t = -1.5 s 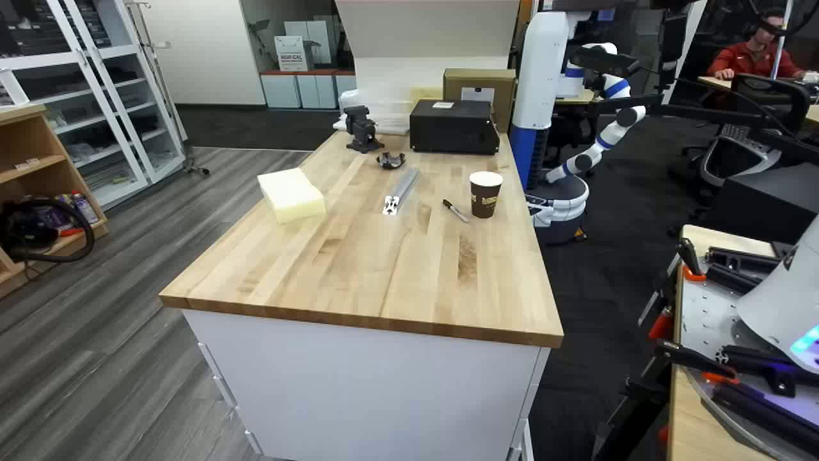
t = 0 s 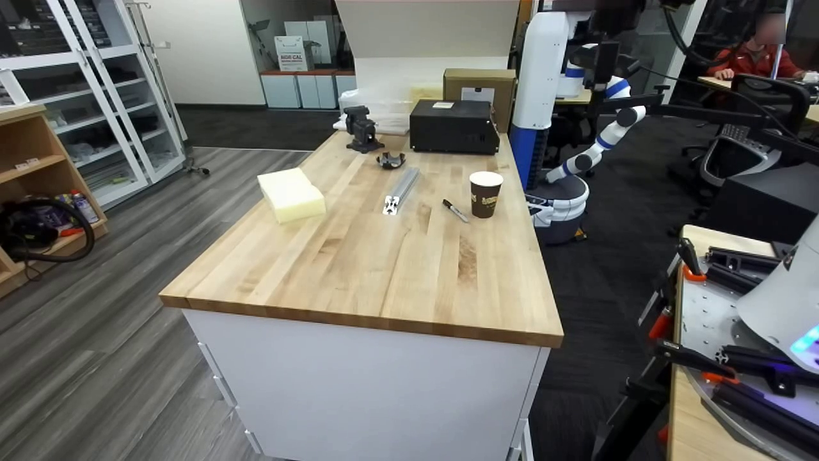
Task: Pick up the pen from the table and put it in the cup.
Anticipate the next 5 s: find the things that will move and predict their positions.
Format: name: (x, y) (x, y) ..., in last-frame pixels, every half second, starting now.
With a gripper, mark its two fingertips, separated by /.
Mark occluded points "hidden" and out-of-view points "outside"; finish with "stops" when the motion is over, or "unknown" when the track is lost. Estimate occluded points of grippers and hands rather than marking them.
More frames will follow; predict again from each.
gripper: (596, 93)/(595, 103) (533, 122)/(534, 128) (487, 152)/(484, 156) (460, 175)/(453, 183) (453, 184)/(439, 195) (459, 194)/(442, 207) (457, 195)/(441, 210) (460, 199)/(447, 214) (460, 196)/(448, 210) (457, 197)/(445, 212) (453, 202)/(442, 217)

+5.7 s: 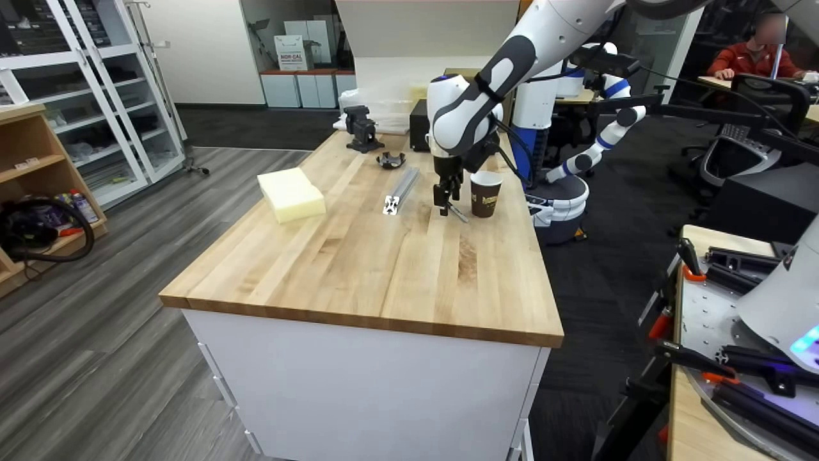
gray marker pen with black cap: (456, 211) (455, 211) (455, 209) (452, 199) (449, 184) (448, 171) (451, 169) (456, 168) (461, 166) (466, 164) (472, 172)
gripper: (456, 199)/(445, 214) (454, 205)/(448, 212) (451, 207)/(449, 209) (449, 203)/(447, 205) (444, 184)/(443, 186) (444, 169)/(442, 171) (447, 167)/(445, 169) (450, 167)/(449, 168) (459, 168)/(457, 170) stops

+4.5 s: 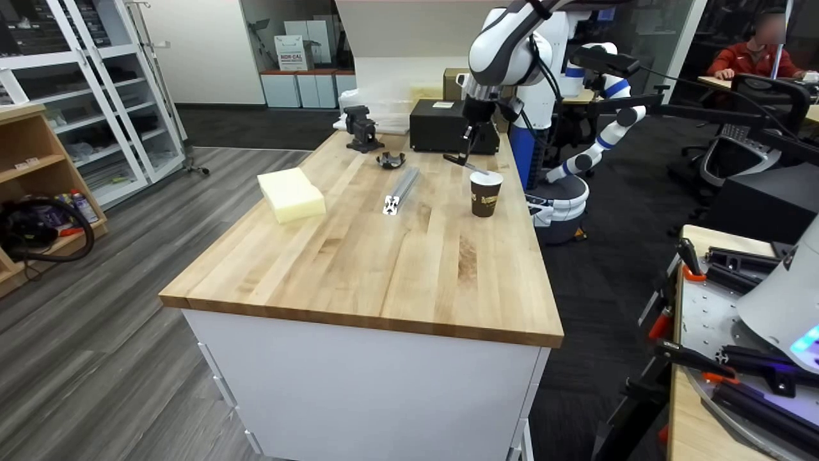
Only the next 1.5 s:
gray marker pen with black cap: (466, 164) (472, 172) (478, 179) (482, 186)

